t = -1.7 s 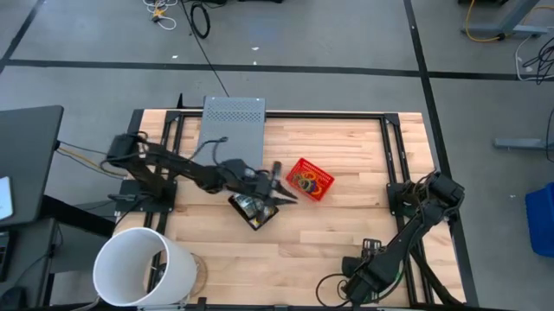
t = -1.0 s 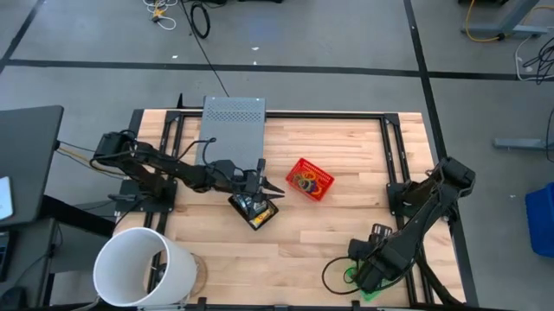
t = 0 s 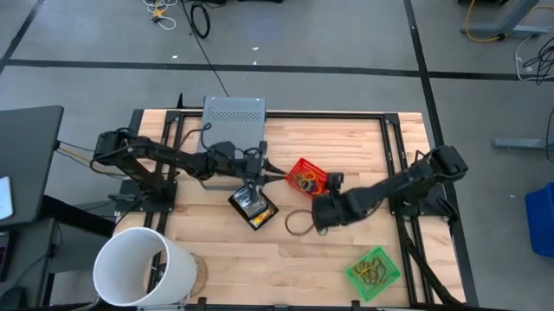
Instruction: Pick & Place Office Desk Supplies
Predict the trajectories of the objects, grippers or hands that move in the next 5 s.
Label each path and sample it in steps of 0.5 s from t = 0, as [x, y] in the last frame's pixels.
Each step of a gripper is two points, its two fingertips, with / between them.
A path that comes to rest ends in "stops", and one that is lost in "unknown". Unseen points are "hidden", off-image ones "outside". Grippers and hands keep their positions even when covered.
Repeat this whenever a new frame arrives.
red basket of colorful rings: [310, 179] [308, 176] [306, 174] [305, 171] [308, 168] [311, 165] [313, 162] [313, 161] [308, 150] [302, 134] [295, 128]
robot's left gripper: [287, 175]/[286, 178] [285, 170]/[284, 173] [280, 157]/[279, 161] [279, 155]/[279, 158] [279, 155]/[279, 158] [279, 156]/[279, 159] [279, 156]/[279, 159] [279, 156]/[279, 159] [278, 160]/[278, 163] [271, 161]/[270, 164] [246, 148]/[246, 151]
robot's right gripper: [323, 200]/[324, 187] [306, 195]/[308, 181] [301, 188]/[304, 176] [303, 187]/[304, 180] [311, 186]/[311, 185] [311, 184]/[311, 178] [308, 180]/[309, 168] [312, 173]/[312, 171] [309, 163]/[309, 163] [302, 147]/[302, 147] [296, 143]/[296, 143]

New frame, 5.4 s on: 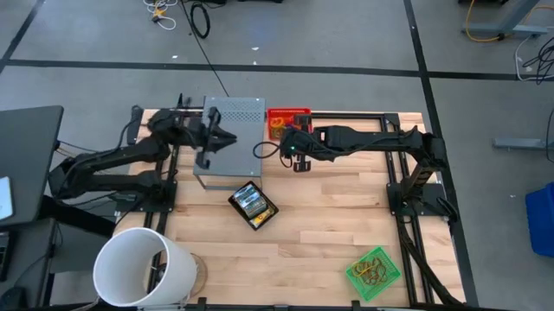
red basket of colorful rings: [289, 124] [275, 126] [262, 128] [249, 143] [244, 149] [241, 144] [237, 145] stops
robot's left gripper: [238, 136]/[237, 139] [221, 140]/[220, 143] [213, 148]/[213, 151] stops
robot's right gripper: [292, 139]/[292, 139] [280, 140]/[280, 139] [269, 136]/[269, 135] [260, 154]/[260, 154] [257, 162]/[257, 161] [255, 155]/[254, 154] [250, 155]/[249, 154] [250, 156]/[246, 149] [250, 147]/[249, 143] [266, 127]/[266, 127] [265, 138]/[265, 138]

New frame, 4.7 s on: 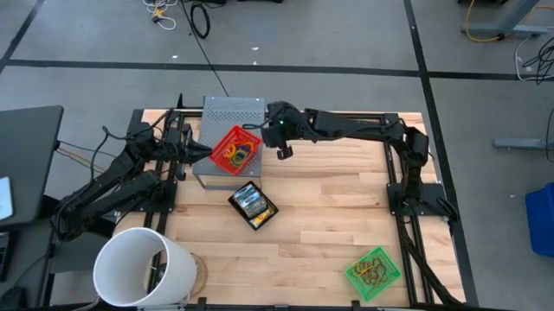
red basket of colorful rings: [235, 149] [235, 149] [235, 149] [235, 149] [234, 146] [236, 144] [236, 140] [237, 136] [239, 132] [240, 126] [240, 124]
robot's left gripper: [213, 149]/[213, 152] [213, 149]/[213, 152] [213, 148]/[213, 150] [218, 162]/[218, 162] [223, 167]/[223, 168] [222, 162]/[222, 162] [214, 139]/[214, 139] [221, 157]/[221, 157] [234, 161]/[234, 161] [232, 150]/[232, 150] [232, 153]/[232, 153]
robot's right gripper: [265, 130]/[265, 130] [264, 141]/[264, 141] [259, 174]/[259, 174] [261, 167]/[261, 167] [261, 171]/[261, 171] [262, 171]/[262, 171] [262, 171]/[262, 171] [262, 171]/[262, 171] [261, 171]/[261, 171] [262, 163]/[262, 163] [264, 161]/[264, 161]

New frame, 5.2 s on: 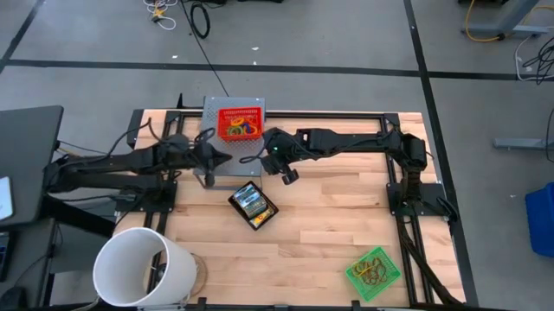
red basket of colorful rings: [240, 124] [240, 124] [240, 124] [239, 120] [239, 118] [236, 118] [234, 119] [234, 119] [234, 117] stops
robot's left gripper: [232, 157]/[232, 157] [230, 140]/[231, 147] [234, 128]/[235, 141] [227, 120]/[229, 133] [218, 119]/[221, 131] [212, 120]/[215, 132] [225, 117]/[227, 128] [232, 143]/[232, 143] [240, 140]/[240, 141] [244, 132]/[244, 132] [241, 131]/[241, 131]
robot's right gripper: [267, 160]/[267, 160] [273, 162]/[273, 161] [280, 161]/[280, 161] [282, 162]/[281, 161] [282, 162]/[281, 161] [282, 162]/[281, 161] [282, 162]/[281, 161] [284, 163]/[284, 162] [285, 163]/[284, 162] [285, 163]/[285, 163] [292, 166]/[292, 166]

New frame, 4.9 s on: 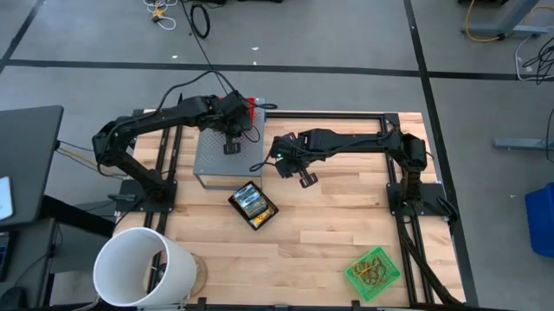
robot's left gripper: [241, 131]/[241, 132] [239, 135]/[239, 135] [242, 135]/[242, 135] [238, 134]/[238, 134] [237, 128]/[237, 128] [236, 126]/[236, 126] [249, 143]/[249, 143] [262, 168]/[262, 168] [244, 174]/[244, 177] stops
robot's right gripper: [291, 165]/[290, 164] [290, 198]/[290, 197] [277, 199]/[277, 199] [314, 189]/[314, 189] [315, 193]/[315, 193] [315, 194]/[315, 194] [316, 200]/[316, 200] [292, 215]/[292, 214] [285, 214]/[281, 206] [278, 224]/[272, 217] [278, 209]/[274, 203]

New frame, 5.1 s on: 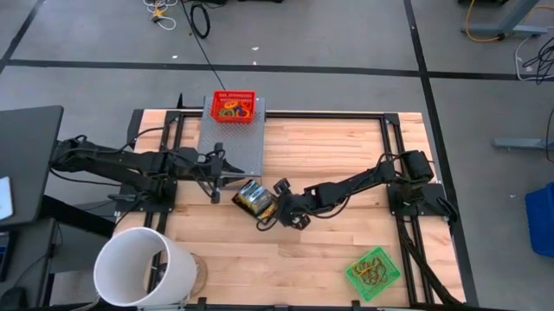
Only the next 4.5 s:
black basket of batteries: [257, 202] [269, 200] [273, 198] [279, 204] [283, 206] [282, 200] [274, 184] [267, 167] [258, 157] [257, 155]
robot's left gripper: [245, 172]/[245, 177] [245, 173]/[244, 179] [245, 173]/[244, 179] [245, 173]/[245, 178] [245, 173]/[245, 178] [245, 173]/[245, 178] [245, 174]/[245, 179] [240, 170]/[239, 176] [225, 162]/[225, 167] [224, 162]/[224, 168]
robot's right gripper: [280, 207]/[277, 201] [290, 200]/[290, 200] [295, 198]/[295, 198] [300, 203]/[300, 203] [307, 204]/[307, 203] [306, 198]/[306, 198] [302, 182]/[301, 182] [293, 163]/[293, 163] [285, 153]/[285, 153] [283, 149]/[282, 149]

